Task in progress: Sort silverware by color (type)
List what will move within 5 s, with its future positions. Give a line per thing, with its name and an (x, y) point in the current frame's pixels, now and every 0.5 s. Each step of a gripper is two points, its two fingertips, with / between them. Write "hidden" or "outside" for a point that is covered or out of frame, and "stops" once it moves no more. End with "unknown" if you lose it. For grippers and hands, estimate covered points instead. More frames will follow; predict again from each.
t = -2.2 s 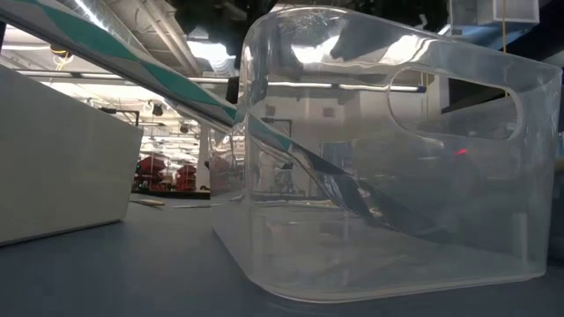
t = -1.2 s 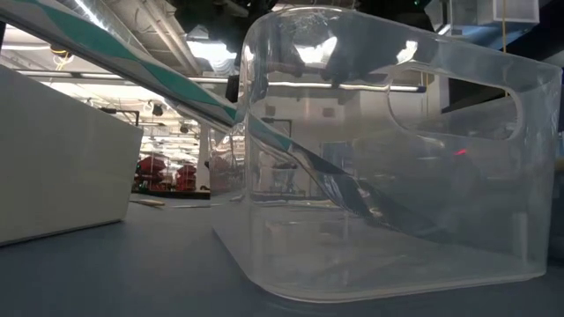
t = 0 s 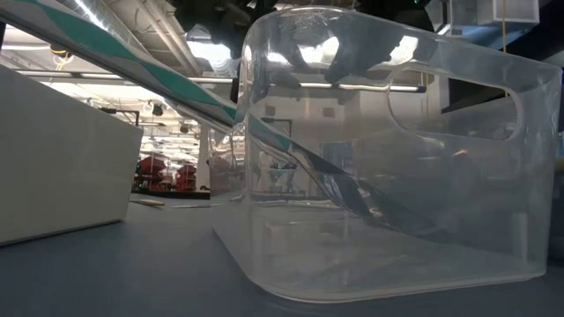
robot's left gripper: (300, 86)/(306, 70) (276, 68)/(280, 55) (223, 24)/(224, 14) outside outside outside outside outside stops
robot's right gripper: (330, 80)/(330, 80) (336, 85)/(336, 85) (293, 35)/(293, 35) outside outside outside outside outside outside outside outside

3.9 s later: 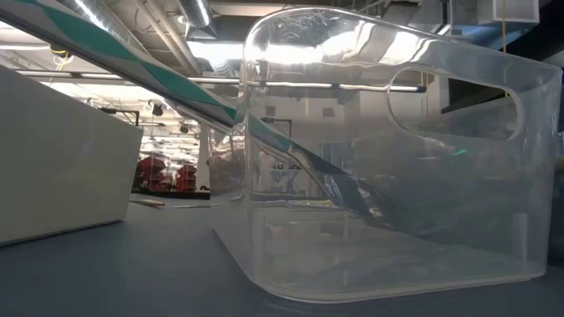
robot's left gripper: outside outside outside outside outside outside (105, 27)/(105, 22) (67, 84)/(66, 81) (61, 123)/(61, 120) (74, 128)/(74, 125) (74, 129)/(75, 124)
robot's right gripper: outside outside outside outside outside outside/(315, 2) outside/(317, 6) outside/(318, 9) stops

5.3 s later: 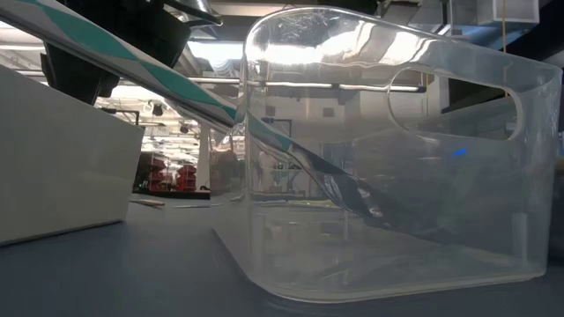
robot's left gripper: (74, 132)/(75, 121) (68, 130)/(68, 117) (70, 90)/(70, 68) (123, 30)/(123, 2) (186, 56)/(190, 40) (209, 77)/(212, 68) stops
robot's right gripper: outside/(319, 11) outside/(319, 11) (326, 15)/(325, 25) (334, 37)/(336, 47) (365, 84)/(373, 92) (365, 111)/(378, 118) (371, 151)/(388, 154) (372, 178)/(392, 180) (370, 198)/(392, 199) (366, 212)/(388, 213) (367, 212)/(387, 213)

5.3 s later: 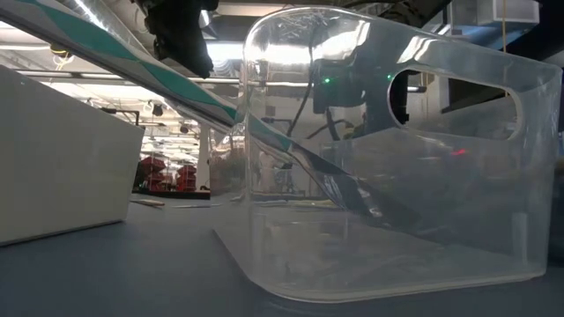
beige utensil: hidden hidden hidden hidden hidden (310, 90) (267, 15) (267, 5) stops
robot's left gripper: (209, 77)/(212, 70) (210, 77)/(212, 70) (210, 77)/(212, 70) (209, 77)/(211, 70) (209, 48)/(210, 39) (232, 26)/(235, 15) (240, 19)/(243, 7) outside outside outside outside
robot's right gripper: (372, 212)/(382, 212) (373, 210)/(378, 210) (365, 207)/(367, 207) (364, 203)/(366, 203) (344, 145)/(346, 146) (287, 72)/(288, 73) outside outside outside outside outside

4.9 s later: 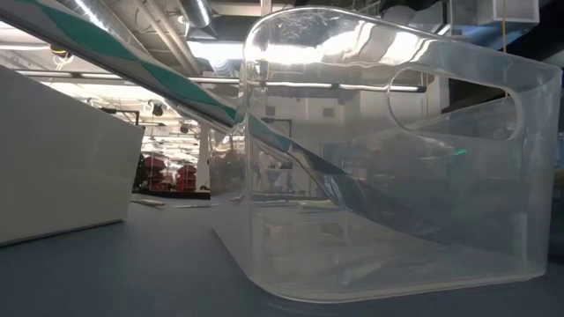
beige utensil: (266, 4) (266, 4) (265, 4) (277, 9) (309, 19) (342, 29) (364, 44) (368, 59) (362, 62) (348, 57) (336, 51)
robot's left gripper: outside outside outside outside outside outside outside (390, 1)/outside (367, 29)/(368, 30) (357, 37)/(358, 39) (355, 30)/(356, 33)
robot's right gripper: outside outside outside outside outside/(304, 9) (355, 36)/(356, 46) (367, 48)/(367, 58) (372, 17)/(375, 37) (376, 2)/(383, 23) outside/(376, 15) outside

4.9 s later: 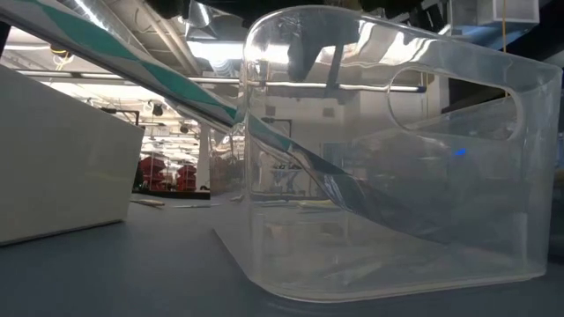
beige utensil: (337, 53) (329, 44) (323, 37) (325, 32) (329, 29) (332, 27) (333, 26) (342, 23) (373, 11) (420, 10) (477, 20)
robot's left gripper: (358, 32)/(358, 34) (345, 30)/(346, 33) (344, 19)/(345, 22) (342, 20)/(343, 23) (342, 21)/(343, 24) (347, 12)/(350, 22) (347, 11)/(350, 23) (344, 7)/(347, 20) (333, 9)/(338, 21) (329, 12)/(334, 23) (329, 13)/(334, 23)
robot's right gripper: outside outside outside outside outside outside outside outside (406, 17)/(407, 19) outside outside

